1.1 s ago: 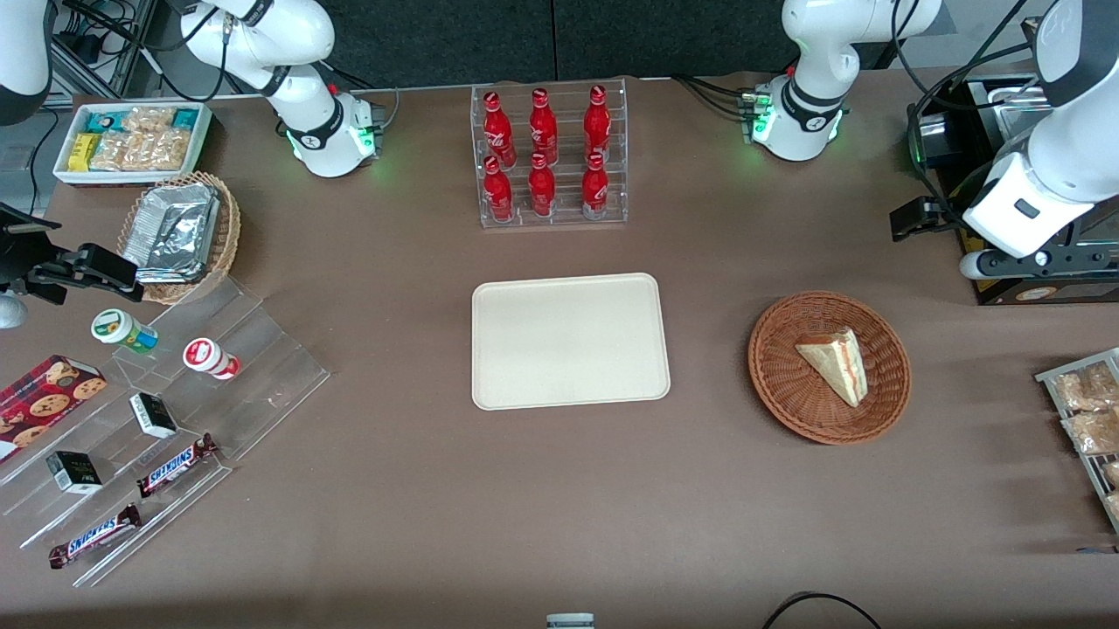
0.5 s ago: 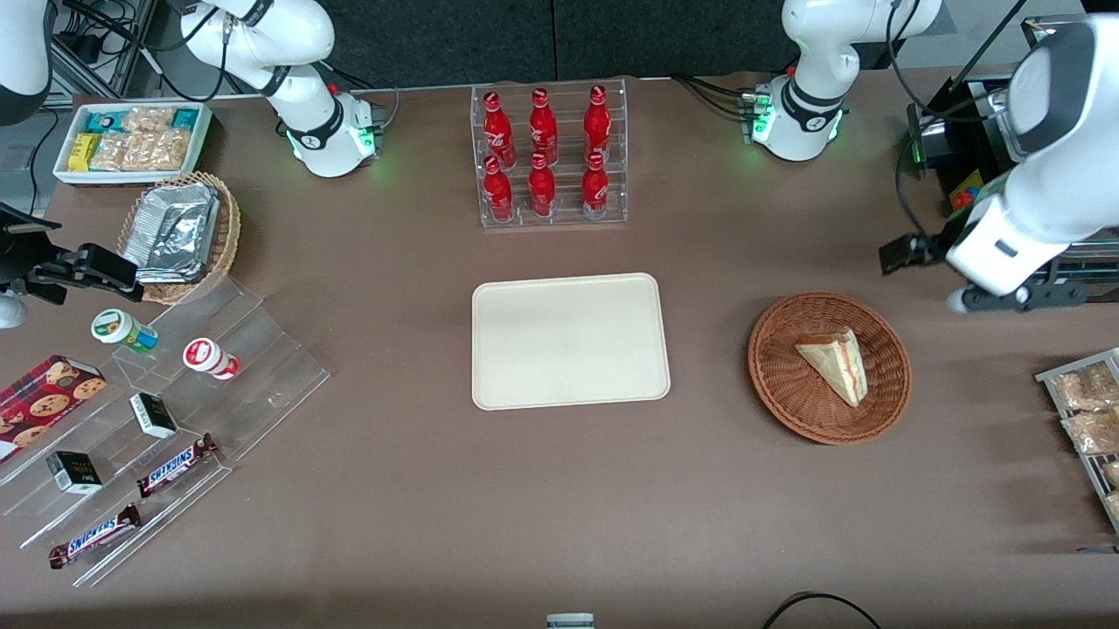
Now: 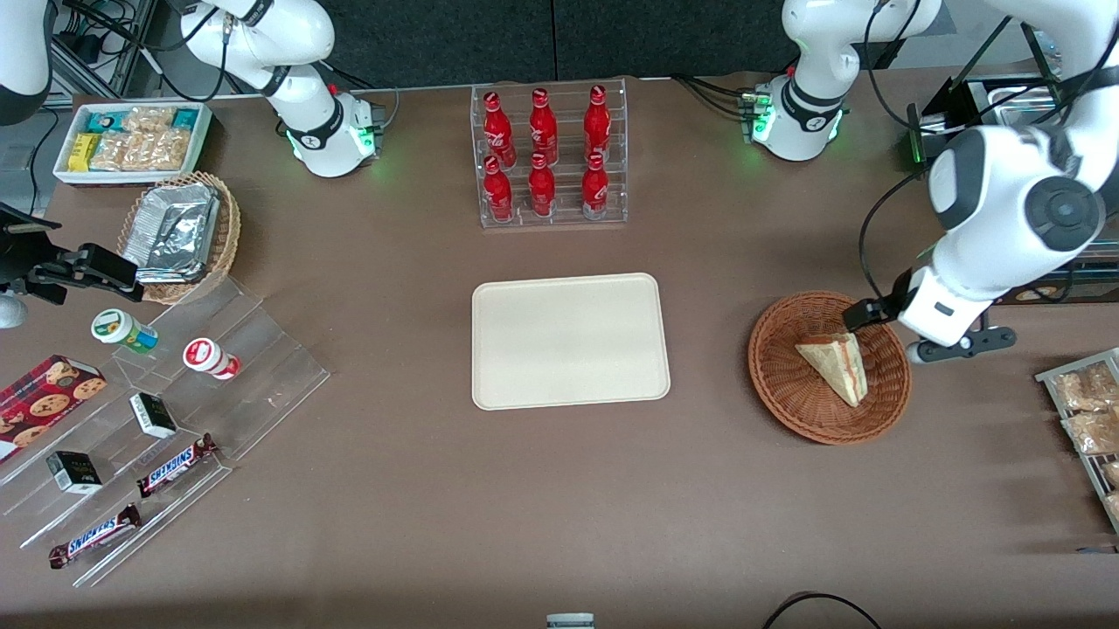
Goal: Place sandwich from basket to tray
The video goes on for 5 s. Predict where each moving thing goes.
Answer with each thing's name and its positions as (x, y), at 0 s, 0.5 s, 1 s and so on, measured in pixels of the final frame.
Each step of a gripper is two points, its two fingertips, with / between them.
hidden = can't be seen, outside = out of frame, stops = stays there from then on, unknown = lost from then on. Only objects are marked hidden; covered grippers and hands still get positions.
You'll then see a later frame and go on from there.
triangular sandwich: (837, 363) (837, 363) (837, 363) (831, 362) (806, 355) (772, 349) (657, 342) (584, 339) (569, 342) stops
gripper: (851, 327)/(905, 316) (837, 353)/(880, 332) (825, 367)/(861, 342) (835, 362)/(848, 351) (845, 352)/(851, 347) (770, 334)/(778, 331) (644, 321)/(653, 320) (583, 318)/(591, 319) (567, 328)/(575, 328) (561, 329)/(576, 329) (542, 334)/(588, 334)

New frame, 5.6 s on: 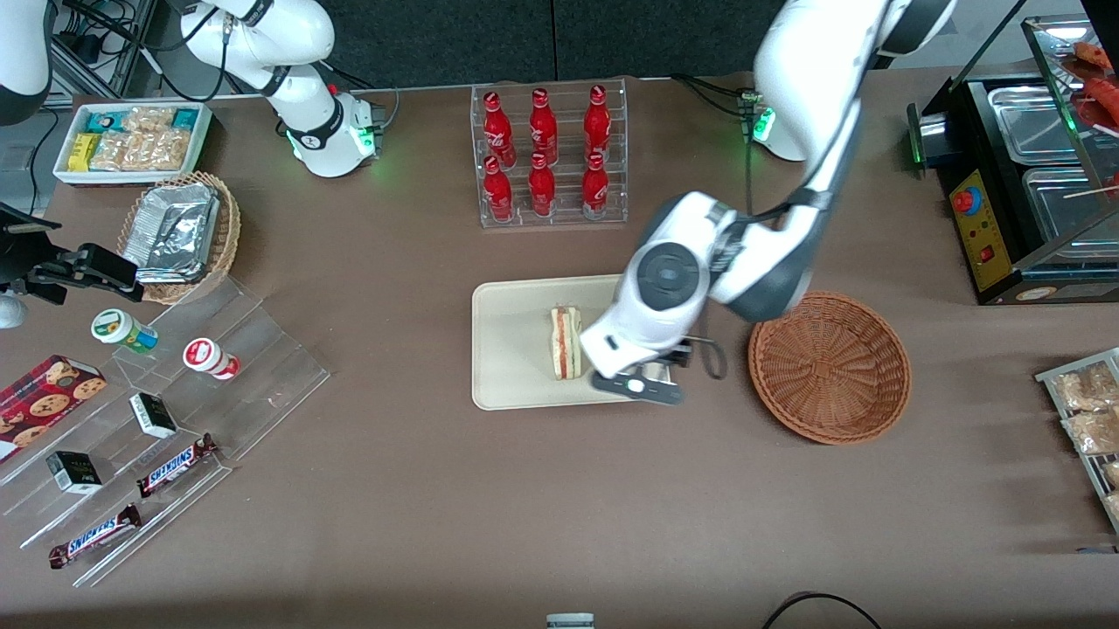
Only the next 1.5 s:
gripper: (607, 352)/(660, 362) (711, 372)/(770, 377) (805, 359)/(869, 361) (879, 294)/(948, 291)

